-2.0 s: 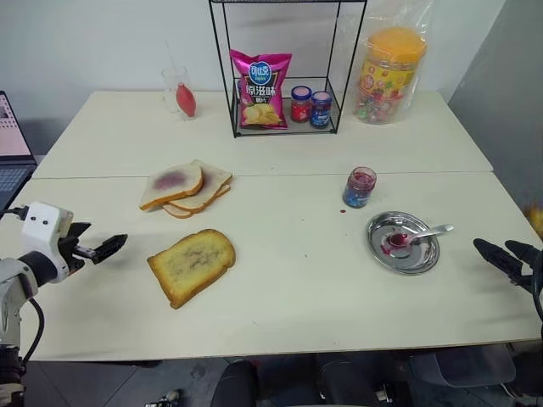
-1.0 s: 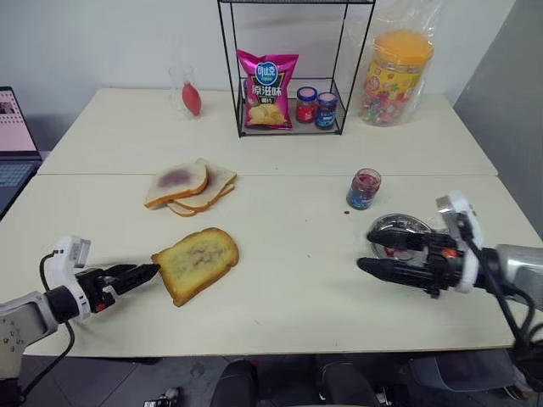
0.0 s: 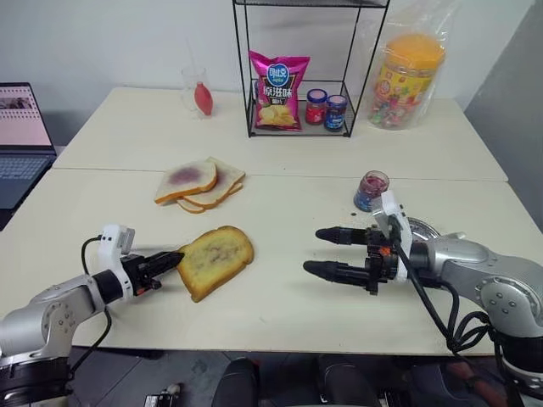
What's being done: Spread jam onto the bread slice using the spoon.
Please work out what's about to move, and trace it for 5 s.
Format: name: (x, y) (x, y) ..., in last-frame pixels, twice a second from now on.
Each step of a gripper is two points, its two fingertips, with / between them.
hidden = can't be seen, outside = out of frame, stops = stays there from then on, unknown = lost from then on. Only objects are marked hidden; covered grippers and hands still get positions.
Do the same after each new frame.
toasted bread slice: (215, 261) (266, 244) (299, 247) (301, 240) (301, 240) (297, 239) stops
metal spoon: (432, 242) (434, 243) (435, 243) (435, 243) (434, 242) (429, 239) (428, 238) (427, 237) (431, 231) (415, 202) (394, 186)
left gripper: (184, 254)/(179, 254) (238, 223)/(235, 221) (284, 221)/(282, 219) (300, 215)/(290, 202) (307, 224)/(301, 190) (326, 240)/(317, 200) (327, 241)/(317, 203) (327, 238)/(316, 201) (323, 237)/(312, 199) (320, 226)/(305, 191) (318, 214)/(299, 183)
right gripper: (303, 265)/(316, 233) (319, 265)/(339, 235) (333, 267)/(357, 242) (339, 263)/(366, 241) (448, 238)/(459, 246) (455, 222)/(462, 244) (438, 210)/(446, 237) (439, 221)/(440, 232) (448, 213)/(451, 223) (427, 184)/(430, 193) (396, 171)/(400, 178)

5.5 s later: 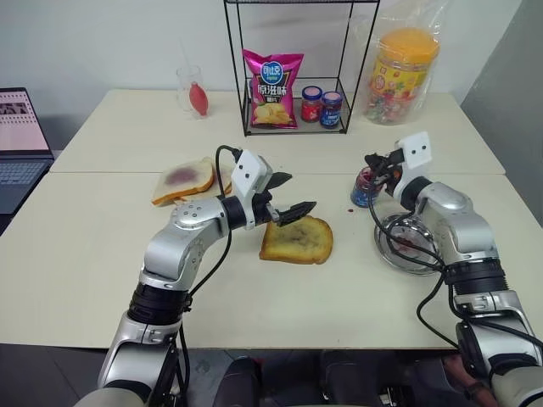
metal spoon: (372, 171) (377, 170) (383, 167) (389, 165) (401, 159) (329, 148) (288, 207) stops
left gripper: (316, 203)/(293, 176) (318, 202)/(294, 175) (318, 202)/(295, 175) (319, 203)/(296, 175) (317, 203)/(294, 175) (277, 246)/(260, 213) (248, 284)/(227, 254) (253, 281)/(232, 249) (255, 280)/(235, 248) stops
right gripper: (366, 158)/(370, 163) (375, 153)/(379, 160) (389, 148)/(392, 156) (401, 143)/(404, 153) (418, 141)/(421, 150) (344, 115)/(350, 127) (283, 181)/(287, 187) (277, 195)/(283, 194) stops

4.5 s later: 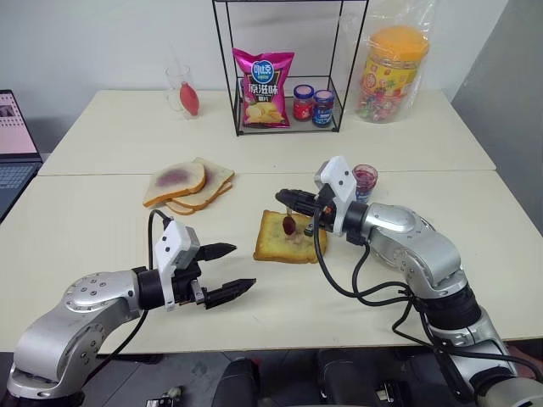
metal spoon: (289, 213) (288, 210) (288, 211) (288, 213) (287, 208) (300, 216) (316, 211) (293, 223) (329, 210) (284, 205) (313, 204)
right gripper: (275, 196)/(282, 193) (274, 192)/(281, 191) (274, 193)/(281, 191) (276, 194)/(282, 194) (284, 183)/(288, 191) (301, 192)/(305, 198) (315, 187)/(320, 194) (294, 198)/(299, 206) (332, 187)/(336, 194) (286, 180)/(291, 187) (313, 181)/(318, 189)

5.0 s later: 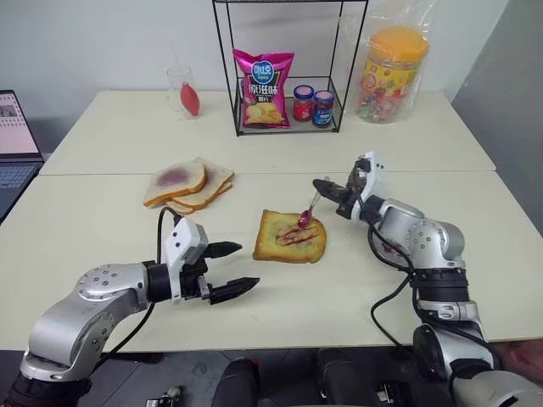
metal spoon: (313, 204) (295, 210) (298, 211) (309, 207) (341, 189) (416, 202) (438, 233) (435, 238) stops
left gripper: (260, 279)/(242, 246) (260, 277)/(242, 243) (261, 276)/(244, 243) (264, 275)/(247, 241) (282, 266)/(269, 227) (325, 262)/(321, 218) (336, 267)/(334, 225) (337, 268)/(334, 226) (337, 266)/(334, 223) (301, 248)/(292, 210) (228, 222)/(211, 192)
right gripper: (313, 181)/(318, 189) (297, 186)/(302, 193) (302, 187)/(307, 195) (314, 181)/(319, 190) (349, 161)/(353, 171) (429, 179)/(432, 191) (451, 213)/(454, 226) (443, 216)/(448, 233) (442, 213)/(452, 236) (435, 225)/(449, 231) (399, 245)/(420, 216)

